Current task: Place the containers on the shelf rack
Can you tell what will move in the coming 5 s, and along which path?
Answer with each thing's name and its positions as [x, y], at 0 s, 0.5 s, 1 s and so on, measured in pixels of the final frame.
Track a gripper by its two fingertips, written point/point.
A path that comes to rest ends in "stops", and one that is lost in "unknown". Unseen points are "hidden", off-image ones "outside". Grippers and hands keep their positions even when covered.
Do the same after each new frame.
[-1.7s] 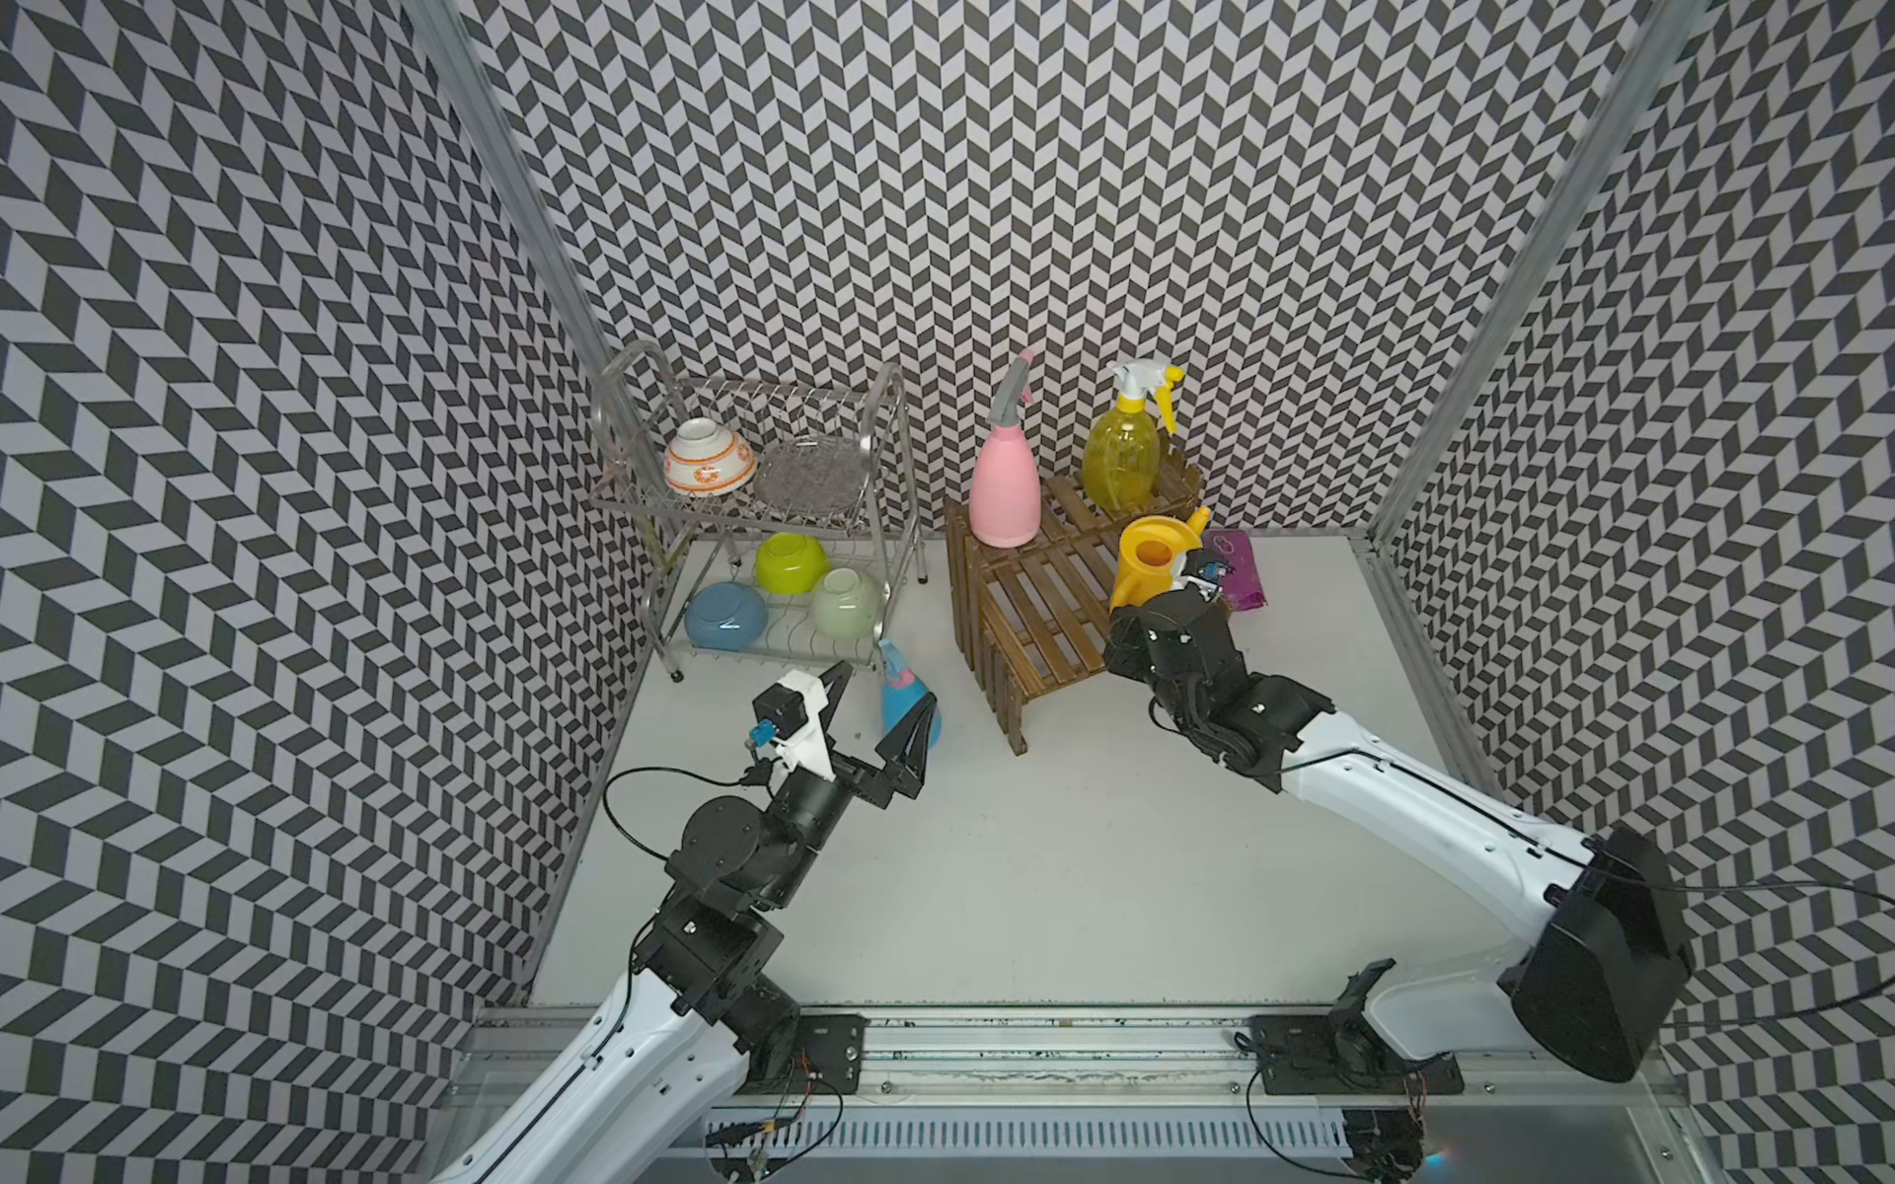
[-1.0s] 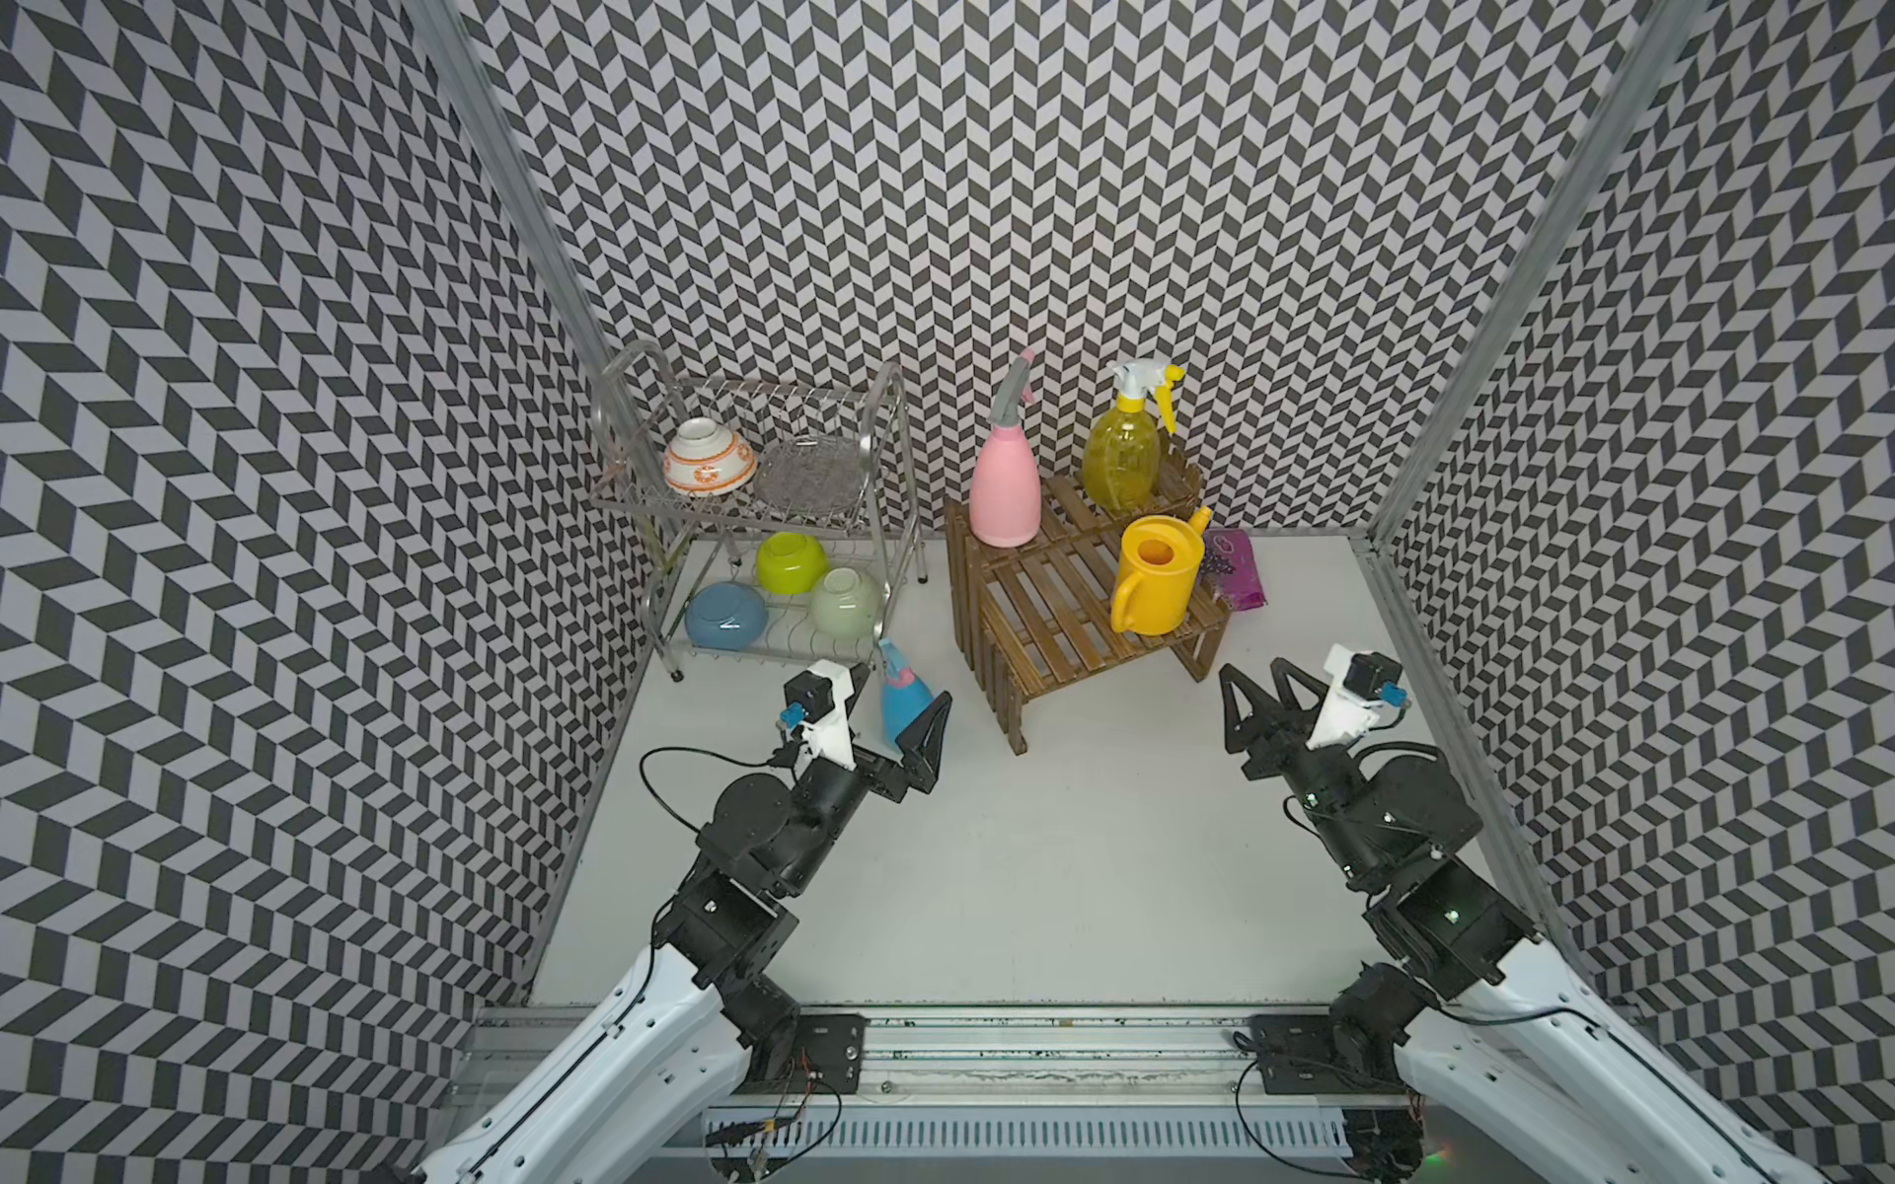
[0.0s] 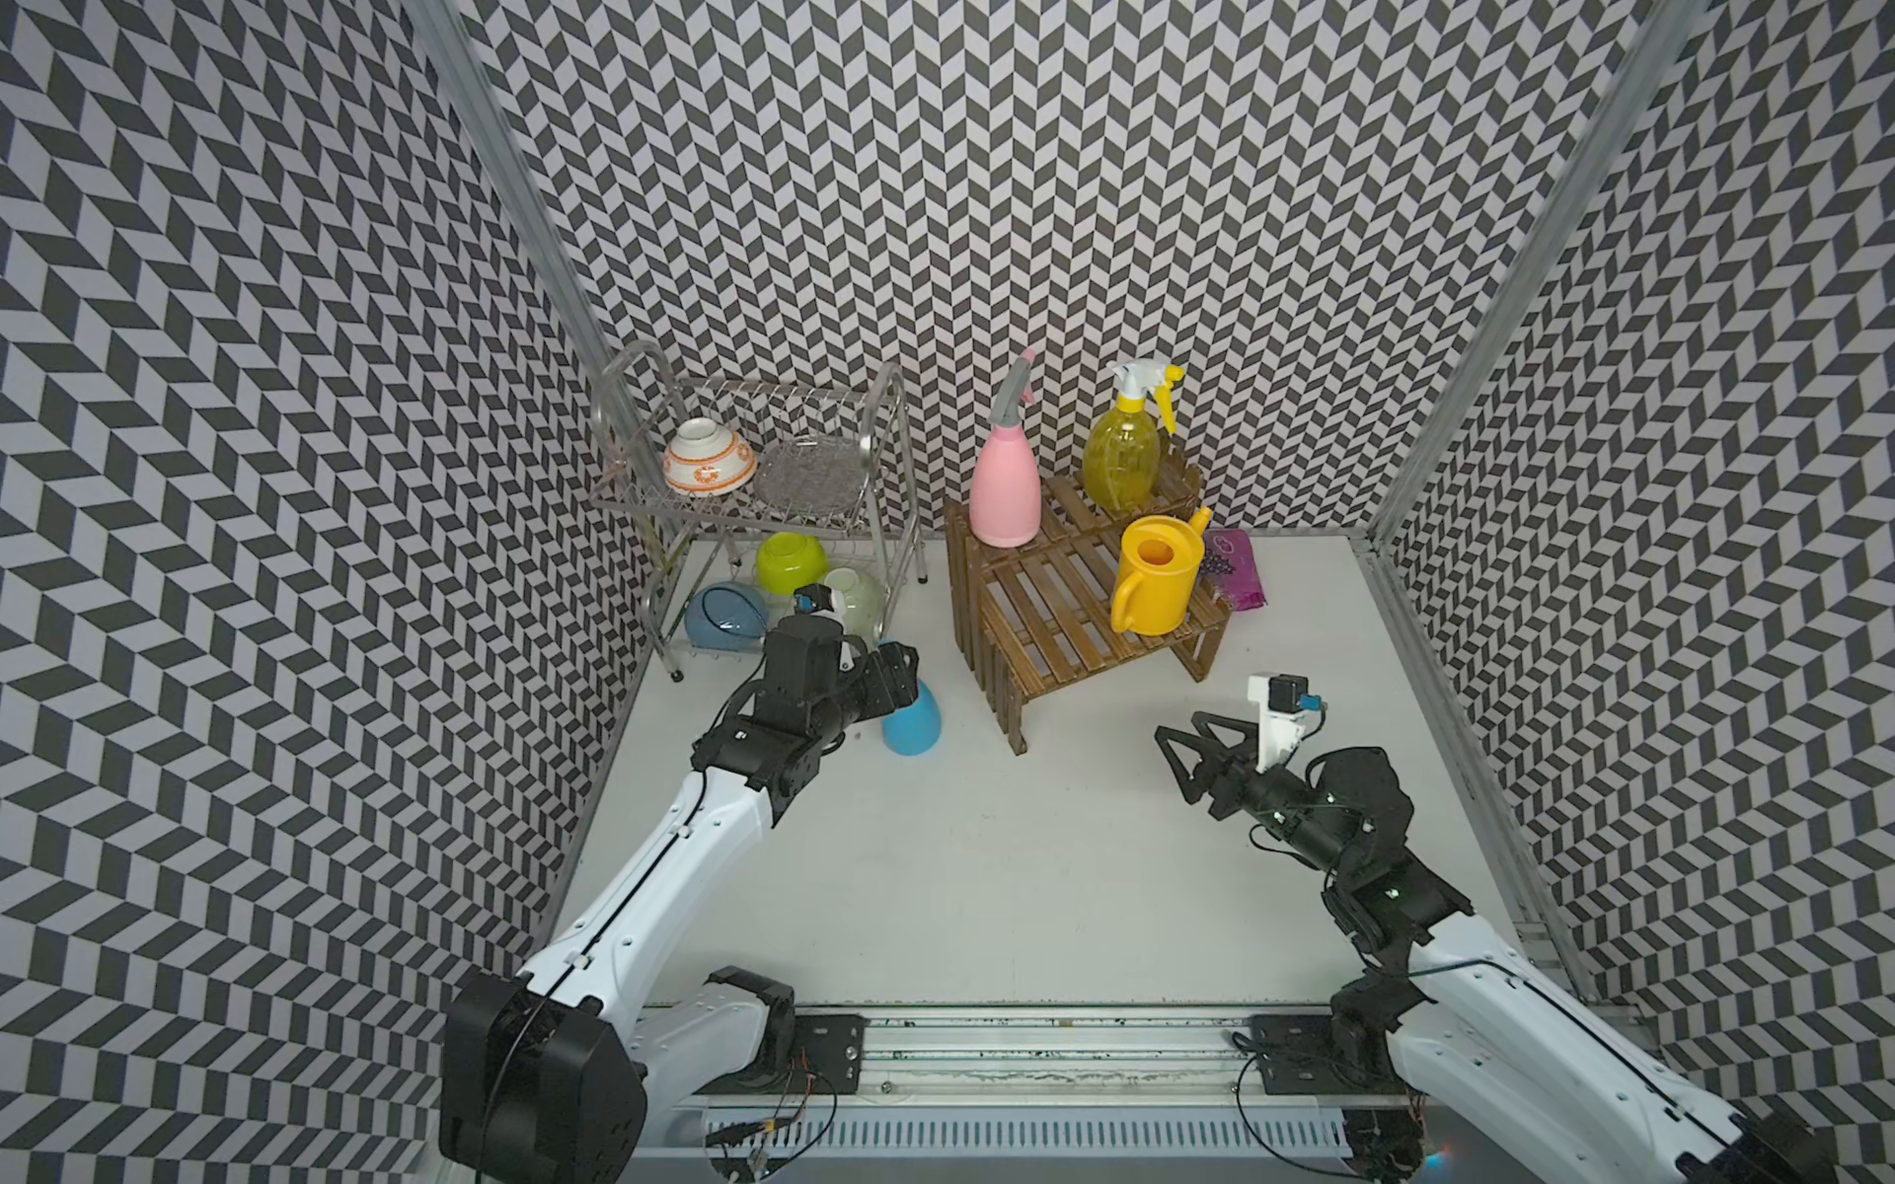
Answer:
blue spray bottle with pink nozzle: [906, 704] [906, 704] [906, 704] [907, 706] [919, 707] [965, 677] [1006, 645] [1039, 618] stops
robot's left gripper: [852, 672]/[913, 654] [881, 659]/[921, 648] [876, 656]/[904, 650] [883, 656]/[898, 653] [893, 660]/[908, 662] [953, 633]/[965, 644] [1047, 579]/[1058, 591] [1057, 564]/[1068, 574] [1052, 560]/[1072, 577] [1045, 557]/[1078, 582] [1021, 541]/[1083, 582]
robot's right gripper: [1158, 730]/[1193, 718] [1160, 730]/[1196, 715] [1164, 730]/[1201, 715] [1165, 727]/[1203, 711] [1168, 722]/[1207, 706] [1179, 719]/[1221, 703] stops

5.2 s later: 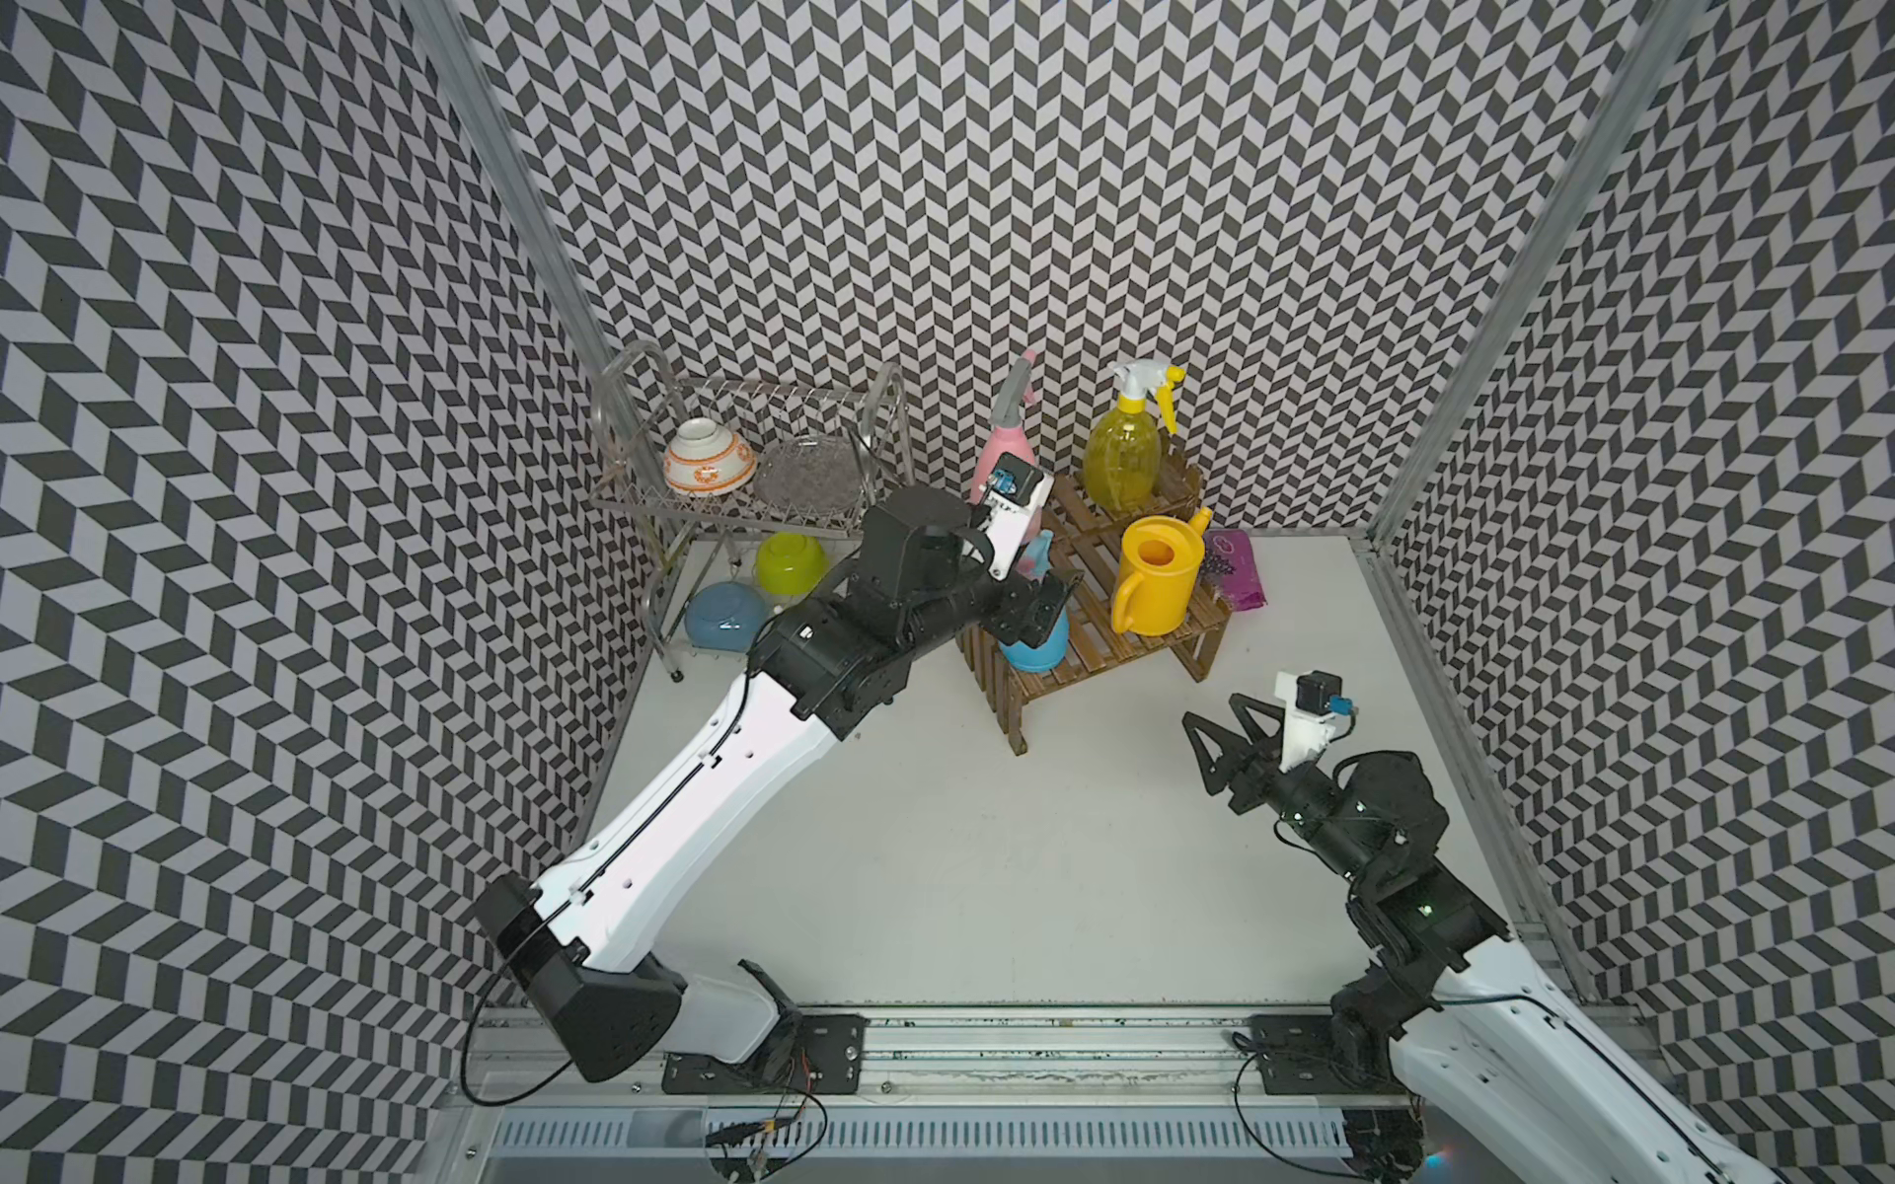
robot's left gripper: [1007, 530]/[1078, 575] [936, 551]/[1020, 597] [880, 658]/[960, 687] [823, 718]/[906, 731] [815, 727]/[899, 736] [813, 726]/[898, 735] [773, 731]/[858, 725] [749, 711]/[824, 708] [769, 674]/[842, 677] stops
robot's right gripper: [1187, 715]/[1233, 699] [1188, 717]/[1233, 702] [1189, 717]/[1234, 701] [1200, 704]/[1268, 686] [1288, 696]/[1365, 719] [1285, 692]/[1360, 714] [1255, 664]/[1331, 670] stops

